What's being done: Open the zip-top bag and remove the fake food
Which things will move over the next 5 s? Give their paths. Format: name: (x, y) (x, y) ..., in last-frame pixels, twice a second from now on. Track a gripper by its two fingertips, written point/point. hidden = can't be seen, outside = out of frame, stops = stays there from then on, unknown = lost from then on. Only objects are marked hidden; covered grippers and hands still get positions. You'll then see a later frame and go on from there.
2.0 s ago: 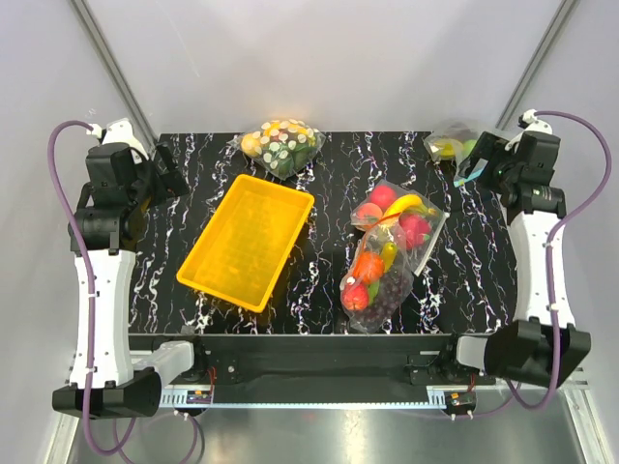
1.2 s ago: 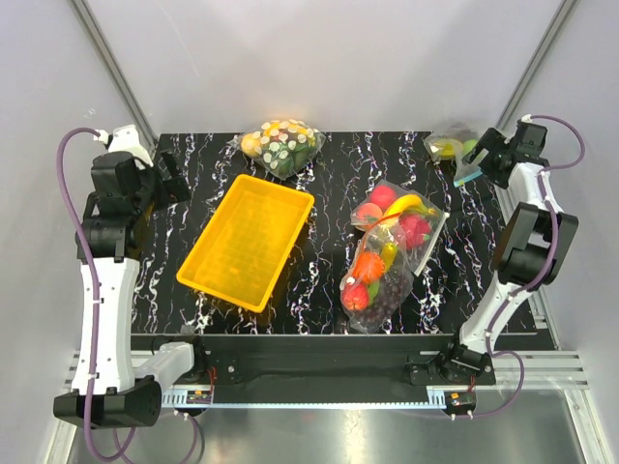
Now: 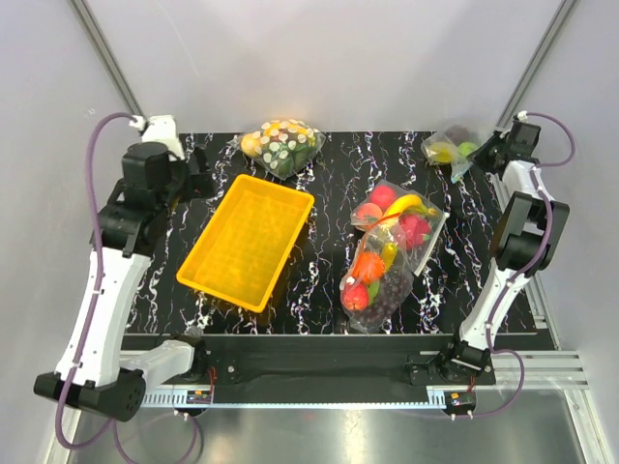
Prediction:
clear zip-top bag with blue seal: (454, 151) (419, 158) (362, 164) (353, 169) (345, 174) (340, 213) (328, 240) (320, 258) (312, 260) stops
round green fake fruit: (467, 151) (431, 166) (376, 174) (365, 181) (355, 188) (342, 229) (328, 258) (331, 262) (325, 263) stops
yellow fake starfruit: (442, 153) (406, 174) (354, 185) hidden hidden (313, 251) (302, 263) (299, 281) (293, 283) stops
robot's left gripper: (167, 178)/(209, 175) (236, 161)/(274, 174) (297, 168)/(330, 194) (325, 178)/(355, 208) (324, 170)/(355, 197) (339, 210)/(339, 210) (321, 229)/(321, 229) (327, 258)/(327, 258) (316, 252)/(316, 252) stops
robot's right gripper: (469, 157)/(469, 157) (422, 131)/(422, 131) (370, 140)/(370, 140) (353, 143)/(353, 143) (350, 158)/(350, 158) (348, 181)/(357, 190) (357, 188)/(374, 187) (342, 217)/(355, 201) (330, 224)/(338, 207) (323, 225)/(330, 207) (321, 223)/(325, 207)

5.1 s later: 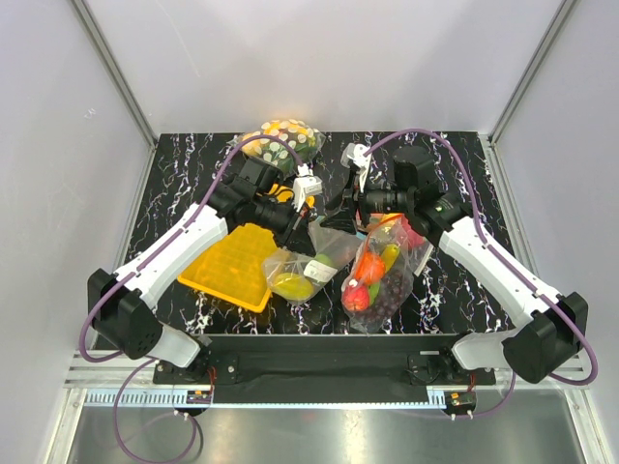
clear zip-top bag with blue seal: (310, 261) (310, 261) (311, 260) (313, 257) (307, 242) (298, 228) (289, 215) (294, 209) (323, 235) (326, 244) (328, 247)
round green fake fruit: (322, 265) (322, 265) (323, 264) (325, 261) (328, 247) (316, 243) (310, 234) (302, 225) (338, 256) (337, 266) (337, 269)
yellow fake starfruit: (292, 285) (292, 285) (295, 284) (299, 282) (294, 265) (275, 245) (271, 231) (266, 211) (297, 246) (303, 250) (304, 251)
dark red fake fruit: hidden hidden (302, 266) (304, 263) (305, 251) (293, 239) (288, 229) (282, 215) (316, 259) stops
robot's left gripper: (316, 254)/(316, 254) (315, 253)/(317, 255) (315, 234)/(324, 246) (321, 233)/(321, 233) (298, 216)/(298, 216) (270, 197)/(270, 197) (261, 179)/(261, 179) (278, 176)/(279, 177) (307, 196)/(307, 196) (317, 205)/(318, 205) (319, 208)/(319, 208)
robot's right gripper: (320, 222)/(325, 207) (320, 219)/(320, 217) (320, 219)/(320, 219) (319, 220)/(320, 219) (320, 219)/(320, 218) (336, 221)/(336, 220) (355, 230)/(356, 229) (355, 234)/(369, 216) (330, 197)/(345, 185) (326, 201)/(340, 190) (328, 208)/(341, 197)

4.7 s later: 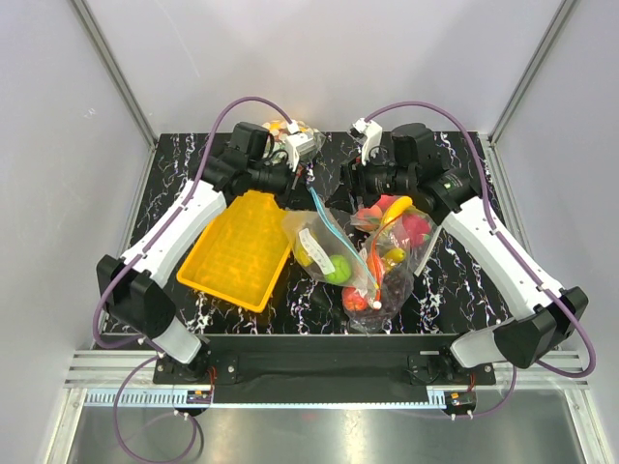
robot's right gripper: (326, 203)/(340, 192) (327, 213)/(340, 202) (328, 217)/(336, 209) (325, 214)/(333, 206) (321, 215)/(330, 206) (321, 214)/(329, 207) (322, 213)/(334, 203) (327, 214)/(339, 204) (324, 217)/(334, 208) (323, 218)/(333, 209) (321, 218)/(329, 211)

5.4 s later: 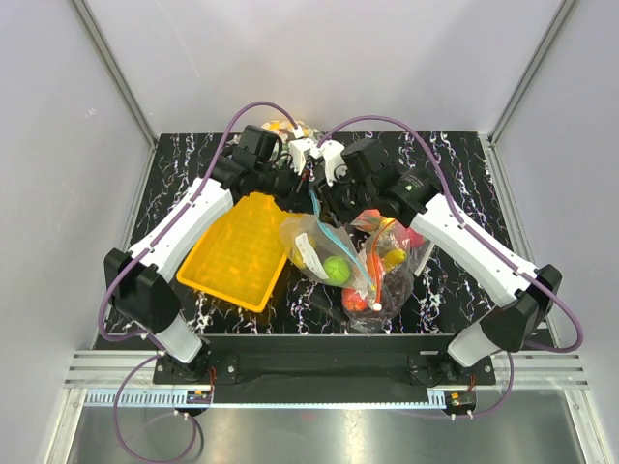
clear zip-top bag with blue seal: (326, 250) (326, 250) (326, 250) (330, 247) (331, 247) (332, 240) (341, 218) (334, 218) (328, 218) stops
round green fake fruit: (336, 271) (336, 271) (336, 271) (336, 269) (336, 268) (337, 263) (343, 239) (336, 244) (332, 246) stops
yellow fake starfruit: (301, 254) (301, 254) (301, 254) (302, 252) (302, 251) (307, 242) (325, 211) (322, 212) (319, 216) stops
dark red fake fruit: (314, 264) (314, 264) (314, 264) (316, 263) (316, 262) (317, 260) hidden (336, 228) (331, 230) stops
robot's left gripper: (316, 211)/(316, 211) (316, 211)/(316, 211) (316, 209)/(319, 211) (293, 220)/(308, 231) (310, 212)/(324, 212) (326, 213)/(329, 213) (347, 192)/(347, 192) (328, 191)/(329, 191) (318, 195)/(318, 195) (313, 193)/(325, 196) (330, 212)/(336, 213)
robot's right gripper: (321, 218)/(329, 211) (319, 220)/(327, 214) (321, 215)/(321, 215) (320, 212)/(320, 212) (323, 210)/(323, 210) (328, 205)/(328, 205) (361, 187)/(361, 187) (362, 183)/(362, 183) (349, 200)/(361, 196) (343, 208)/(343, 208) (339, 205)/(339, 205)

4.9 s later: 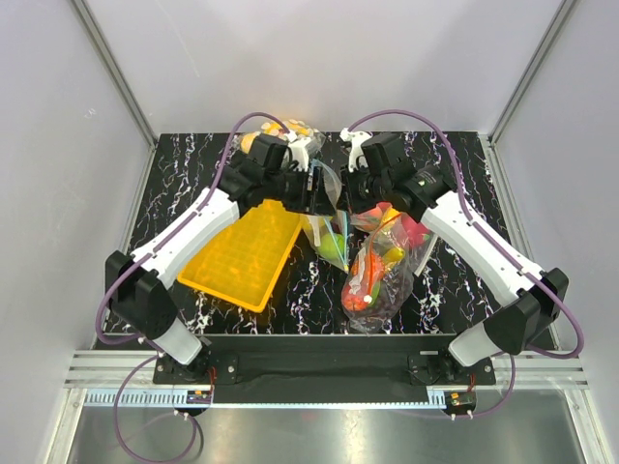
clear zip-top bag with blue seal: (326, 217) (332, 208) (329, 212) (332, 215) (332, 217) (331, 218) (331, 224) (333, 226) (335, 227) (334, 224) (334, 222)
round green fake fruit: (332, 246) (332, 242) (337, 239) (341, 241) (341, 242) (339, 242) (342, 247) (343, 248) (342, 247) (335, 236) (320, 218)
yellow fake starfruit: (316, 218) (319, 214) (330, 213) (328, 215) (329, 216) (331, 216) hidden (335, 222) hidden hidden (329, 223)
robot's left gripper: (319, 210)/(335, 212) (326, 202)/(326, 202) (287, 214)/(296, 216) (318, 178)/(335, 187) (336, 205)/(348, 213) (334, 216)/(347, 225) (334, 227)/(348, 236) (334, 233)/(353, 246) (337, 242)/(351, 252) (338, 226)/(352, 236) (317, 209)/(332, 220)
robot's right gripper: (339, 205)/(339, 205) (357, 194)/(357, 194) (364, 190)/(364, 190) (348, 197)/(348, 197) (348, 196)/(348, 196) (354, 195)/(354, 195) (358, 203)/(358, 203) (361, 204)/(361, 204) stops

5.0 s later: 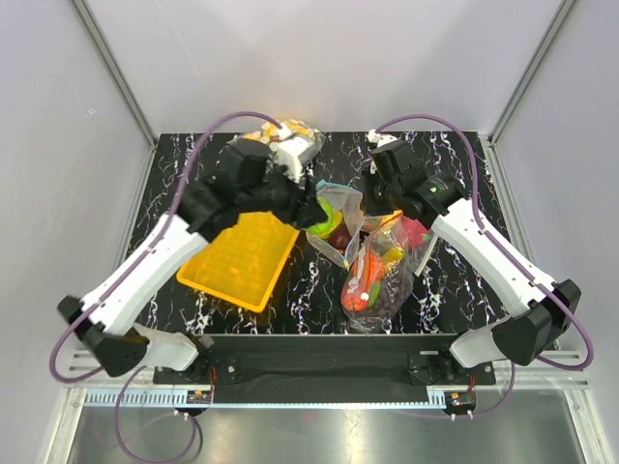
clear zip-top bag with blue seal: (334, 222) (333, 221) (333, 221) (333, 220) (333, 220) (333, 220) (334, 221) (334, 222) (336, 223) (341, 223) (346, 222)
round green fake fruit: (319, 217) (267, 182) (275, 198) (281, 203) (285, 214) (285, 215) (285, 215) (285, 215) hidden hidden (285, 215)
robot's left gripper: (312, 205)/(327, 216) (248, 173)/(268, 178) (268, 192)/(285, 195) (273, 197)/(292, 201) (276, 194)/(298, 198) (268, 161)/(292, 167) (332, 200)/(349, 213) (334, 216)/(350, 227) (329, 222)/(346, 232) (338, 229)/(354, 240) (343, 228)/(361, 241)

